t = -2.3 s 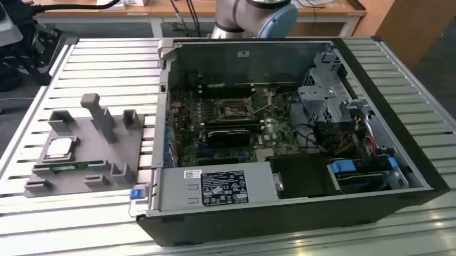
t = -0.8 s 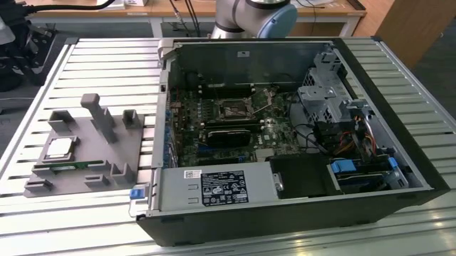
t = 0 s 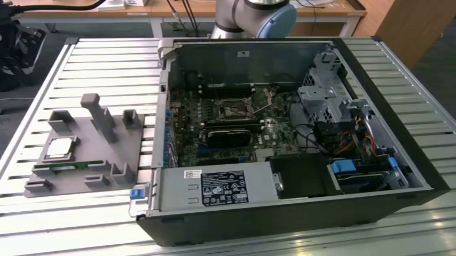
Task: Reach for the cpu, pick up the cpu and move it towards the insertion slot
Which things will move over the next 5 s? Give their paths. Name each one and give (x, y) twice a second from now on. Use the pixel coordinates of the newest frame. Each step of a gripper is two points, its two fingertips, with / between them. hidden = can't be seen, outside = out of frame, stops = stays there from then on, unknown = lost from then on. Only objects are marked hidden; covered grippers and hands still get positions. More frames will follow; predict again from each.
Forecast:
gripper: (35, 80)/(34, 80) (29, 81)/(29, 81) (24, 81)/(24, 81) (22, 83)/(21, 83) (22, 86)/(21, 86) (33, 91)/(12, 92) (41, 93)/(7, 95) (45, 97)/(7, 99) (47, 101)/(10, 103) (49, 104)/(12, 106) (50, 106)/(14, 108)

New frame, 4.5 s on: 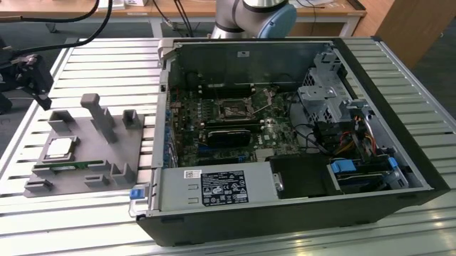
gripper: (49, 104)/(12, 106) (50, 106)/(14, 108) (52, 107)/(15, 109) (53, 109)/(17, 111) (55, 111)/(19, 113) (55, 112)/(20, 114) (56, 113)/(21, 115) (57, 114)/(22, 117) stops

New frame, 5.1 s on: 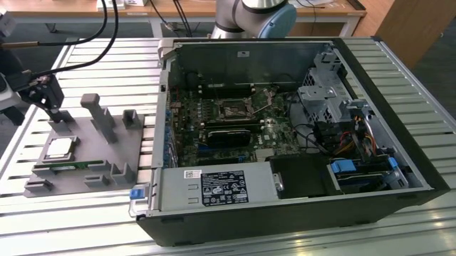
gripper: (59, 117)/(25, 119) (60, 118)/(26, 120) (60, 118)/(26, 121) (61, 119)/(27, 121) (62, 122)/(29, 124) (64, 124)/(30, 126) (64, 125)/(31, 128) (65, 127)/(32, 129) (68, 127)/(31, 130) (69, 129)/(33, 131) (71, 131)/(36, 134)

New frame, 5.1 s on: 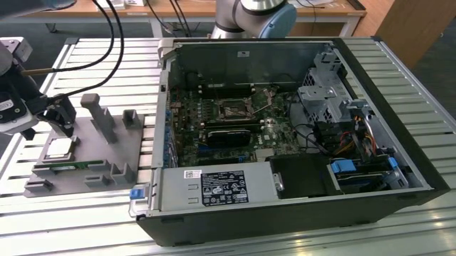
gripper: (72, 131)/(36, 134) (71, 134)/(36, 137) (73, 137)/(38, 140) (74, 139)/(40, 143) (76, 142)/(43, 145) (78, 144)/(44, 147) (77, 144)/(45, 148) (76, 145)/(47, 148) stops

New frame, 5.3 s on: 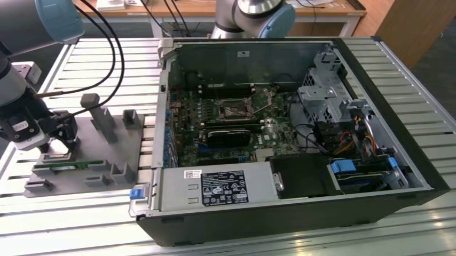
silver square CPU: (59, 147) (59, 147) (59, 147) (57, 146) (55, 144) (53, 141) (50, 139) (49, 138) (48, 137) stops
gripper: (74, 145)/(49, 148) (72, 146)/(51, 148) (72, 145)/(51, 148) (72, 145)/(50, 147) (70, 143)/(48, 145) (68, 140)/(46, 142) (66, 138)/(44, 140) (65, 137)/(43, 139) (65, 136)/(42, 139) stops

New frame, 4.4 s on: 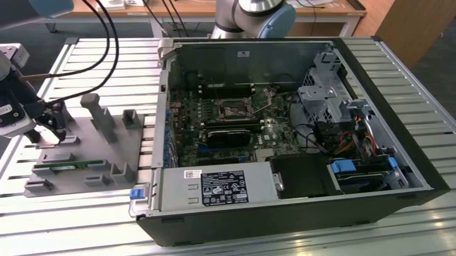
silver square CPU: (48, 136) (47, 135) (46, 134) (44, 132) (43, 131) (42, 130) (41, 129) (41, 128) (40, 127) (38, 125) (36, 124)
gripper: (64, 136)/(41, 138) (63, 134)/(40, 136) (62, 133)/(39, 135) (61, 132)/(38, 134) (60, 131)/(37, 133) (59, 129)/(35, 132) (58, 129)/(35, 131) (57, 128)/(34, 130) (57, 127)/(33, 129) (55, 126)/(31, 128) (53, 123)/(29, 125)

